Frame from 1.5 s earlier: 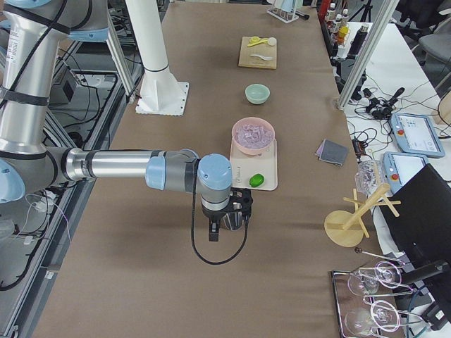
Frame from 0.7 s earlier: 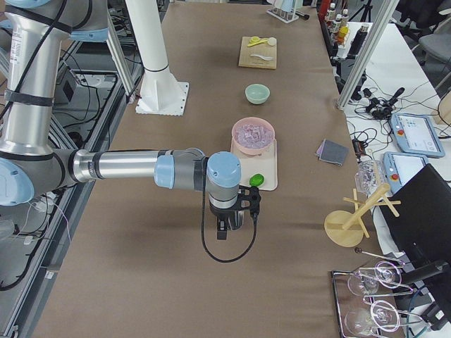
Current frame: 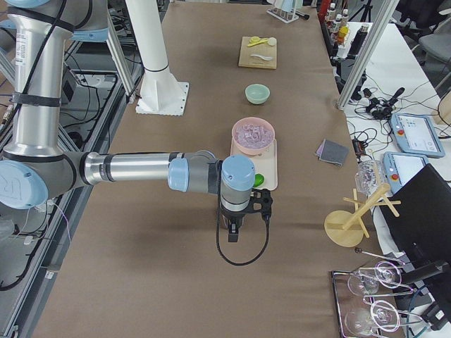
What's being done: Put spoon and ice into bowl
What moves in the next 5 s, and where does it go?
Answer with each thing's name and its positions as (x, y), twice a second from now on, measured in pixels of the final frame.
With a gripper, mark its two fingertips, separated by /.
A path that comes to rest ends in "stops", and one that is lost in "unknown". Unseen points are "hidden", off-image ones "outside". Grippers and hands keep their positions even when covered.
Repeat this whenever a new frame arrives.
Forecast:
robot's left gripper: outside outside outside outside outside (274, 18)/(270, 24) (267, 37)/(264, 43) (263, 47)/(260, 53) (262, 51)/(259, 56) stops
robot's right gripper: (233, 212)/(232, 237) (233, 211)/(233, 236) (233, 211)/(234, 236) (236, 208)/(237, 233) (251, 195)/(255, 219) (254, 186)/(259, 210) (258, 174)/(264, 197) (262, 165)/(266, 187) (263, 161)/(267, 183) stops

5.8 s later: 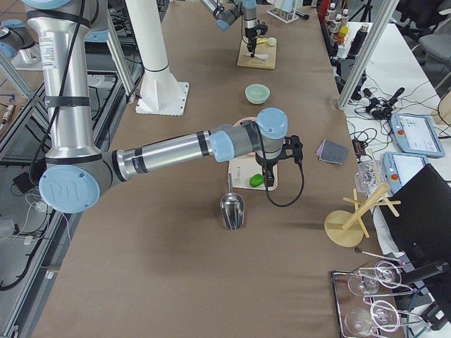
white ceramic spoon: (259, 56) (265, 50) (271, 44) (276, 39) stops
robot's left gripper: (253, 54)/(252, 55) (258, 42)/(257, 42) (265, 38)/(265, 39) stops
robot's right gripper: (263, 160)/(267, 182) (266, 143)/(269, 164) (264, 118)/(267, 136) (262, 111)/(257, 127) (253, 117)/(243, 129) (245, 116)/(235, 127) (244, 121)/(236, 130) stops

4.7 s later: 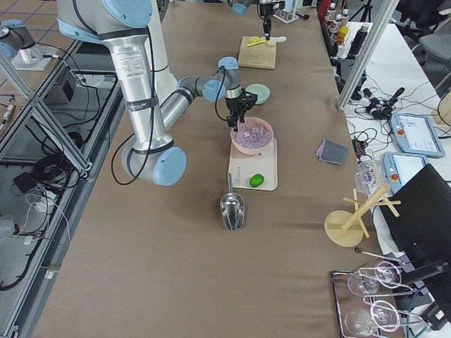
robot's right gripper: (242, 123)/(236, 131) (243, 122)/(237, 130) (244, 122)/(237, 130) (244, 123)/(237, 131) (245, 117)/(237, 125) (247, 110)/(237, 118) (250, 114)/(239, 121) (252, 118)/(240, 124) (248, 118)/(236, 124) (246, 120)/(234, 126) (244, 126)/(232, 131)

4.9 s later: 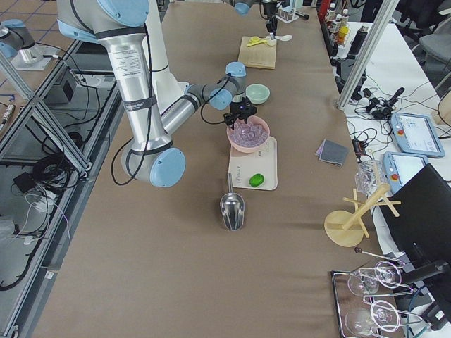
white ceramic spoon: (281, 38) (281, 38) (281, 38) (282, 38) (282, 38) hidden hidden hidden hidden (252, 93) (252, 93)
clear ice cube: (237, 127) (235, 128) (235, 128) (237, 126) (239, 124) (247, 117) (257, 110) (264, 104) (263, 99) (262, 93) (259, 95)
robot's left gripper: (274, 37)/(273, 38) (274, 38)/(273, 38) (273, 38)/(272, 38) (274, 38)/(273, 38) (275, 38)/(274, 39) (266, 52)/(265, 52) (246, 74)/(245, 75) (243, 81)/(243, 82) (253, 76)/(252, 81) (271, 56)/(269, 61) (279, 43)/(277, 48)
robot's right gripper: (244, 125)/(232, 131) (243, 125)/(231, 130) (241, 124)/(230, 129) (237, 125)/(233, 127) (244, 119)/(239, 121) (254, 117)/(250, 120) (265, 109)/(262, 113) (266, 100)/(264, 104) (262, 92)/(261, 96) (263, 88)/(262, 92) (259, 88)/(259, 92)

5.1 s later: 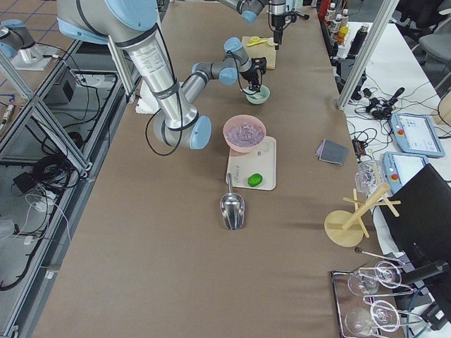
robot's left gripper: (280, 43)/(277, 48) (281, 39)/(278, 44) (286, 29)/(284, 35) (286, 19)/(284, 26) outside/(273, 4) outside outside/(260, 0) outside/(251, 0) outside outside outside
robot's right gripper: (258, 88)/(258, 92) (262, 81)/(261, 94) (281, 112)/(282, 127) (276, 166)/(278, 186) (253, 198)/(254, 222) (243, 208)/(242, 233) (243, 210)/(241, 234) stops

